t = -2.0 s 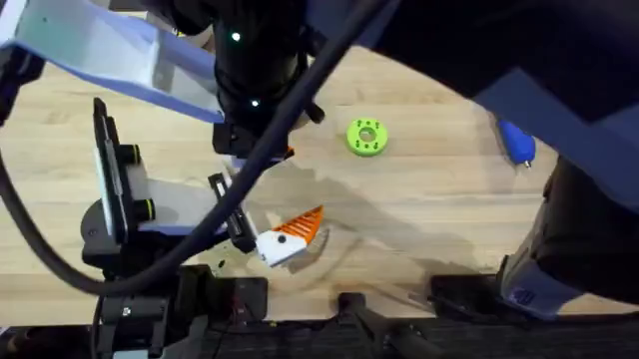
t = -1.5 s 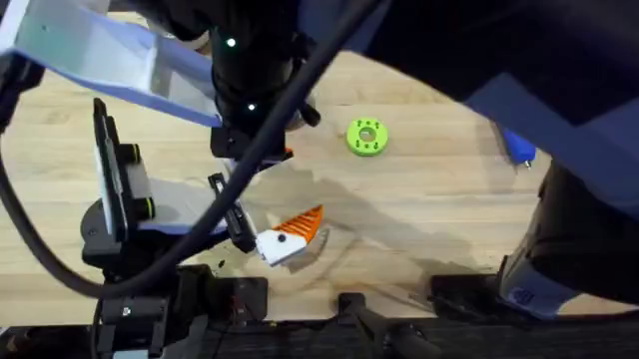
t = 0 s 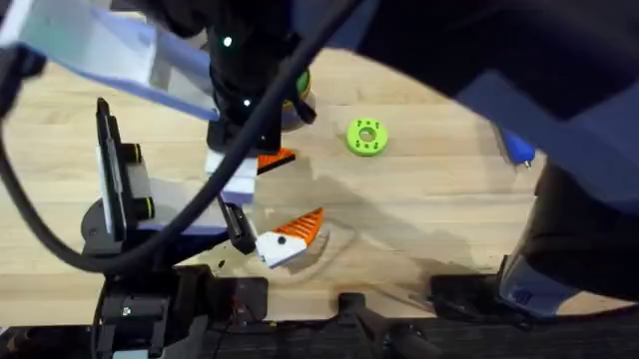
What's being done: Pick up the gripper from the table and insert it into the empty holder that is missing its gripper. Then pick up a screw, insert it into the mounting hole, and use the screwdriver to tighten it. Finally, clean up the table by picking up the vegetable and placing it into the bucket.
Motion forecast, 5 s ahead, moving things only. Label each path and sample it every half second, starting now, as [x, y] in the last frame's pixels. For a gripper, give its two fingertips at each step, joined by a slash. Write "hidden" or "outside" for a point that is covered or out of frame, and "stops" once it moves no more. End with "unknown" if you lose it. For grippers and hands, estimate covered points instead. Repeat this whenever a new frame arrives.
small black screw: hidden [245, 159] [245, 159] [245, 159] [246, 161] [250, 171] [255, 181] stops
left gripper: [296, 156]/[323, 207] [296, 157]/[323, 207] [296, 157]/[323, 207] [296, 157]/[323, 207] [296, 158]/[322, 205] [301, 166]/[317, 195] [306, 173]/[312, 185] stops
right gripper: [240, 173]/[240, 167] [260, 153]/[262, 148] [354, 141]/[353, 136] [422, 135]/[421, 130] [440, 141]/[439, 136] [458, 131]/[460, 125] [475, 120]/[481, 113] [483, 113]/[503, 109] [484, 110]/[526, 109] [484, 111]/[533, 112] [488, 118]/[520, 117]

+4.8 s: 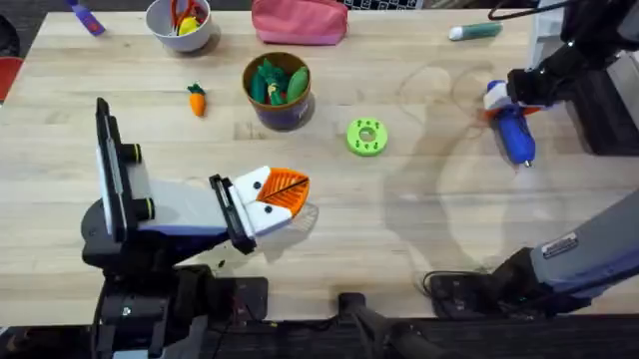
blue electric screwdriver: [512, 123] [506, 126] [500, 48] [464, 4] [380, 13] [300, 20] [245, 43] [218, 67] [205, 78] [199, 85] [198, 89]
right gripper: [487, 118]/[520, 116] [489, 118]/[519, 120] outside outside outside outside [219, 22]/[224, 6] [195, 75]/[203, 37] [189, 105]/[195, 56] [185, 112]/[191, 63] [185, 116]/[190, 67]

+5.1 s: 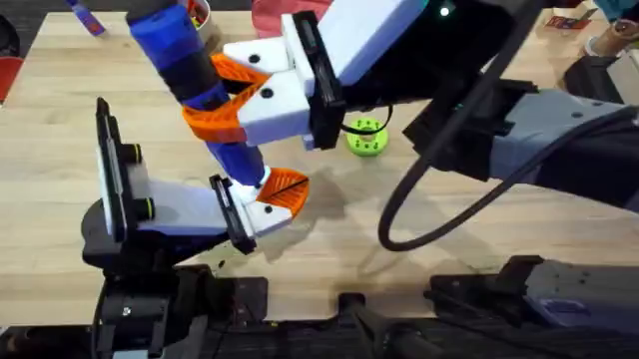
blue electric screwdriver: [198, 90] [193, 82] [188, 74] [215, 66] [367, 56] [445, 70] [456, 90] [454, 102] [453, 115] stops
small black screw: hidden hidden hidden [257, 185] [257, 185] [257, 185] [254, 180] [250, 170] [245, 160] hidden hidden
left gripper: [308, 177]/[310, 181] [308, 177]/[310, 181] [308, 177]/[310, 181] [309, 177]/[310, 181] [309, 177]/[310, 181] [309, 177]/[310, 181] [306, 172]/[313, 185] [301, 164]/[317, 193] [296, 157]/[321, 201] [281, 141]/[302, 181] [260, 120]/[267, 143]
right gripper: [185, 117]/[190, 68] [175, 106]/[180, 56] [165, 95]/[171, 44] [187, 84]/[196, 34] [336, 67]/[355, 29] [414, 78]/[431, 53] [426, 98]/[435, 76] [427, 112]/[428, 87] [429, 125]/[420, 98] [432, 136]/[422, 112] [435, 144]/[430, 128]

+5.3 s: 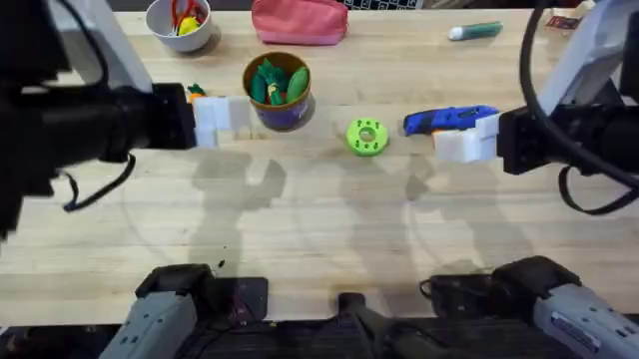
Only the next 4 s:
orange toy carrot: [197, 100] [197, 100] [197, 100] [194, 102] [198, 87] [213, 46] [242, 35] [281, 65] [284, 76]
left gripper: [247, 108]/[246, 120] [214, 95]/[184, 102] [198, 91]/[153, 95] [204, 101]/[173, 101] [212, 90]/[194, 88] [229, 48]/[210, 45] [258, 37]/[239, 33] [299, 66]/[274, 61] [310, 69]/[259, 64]

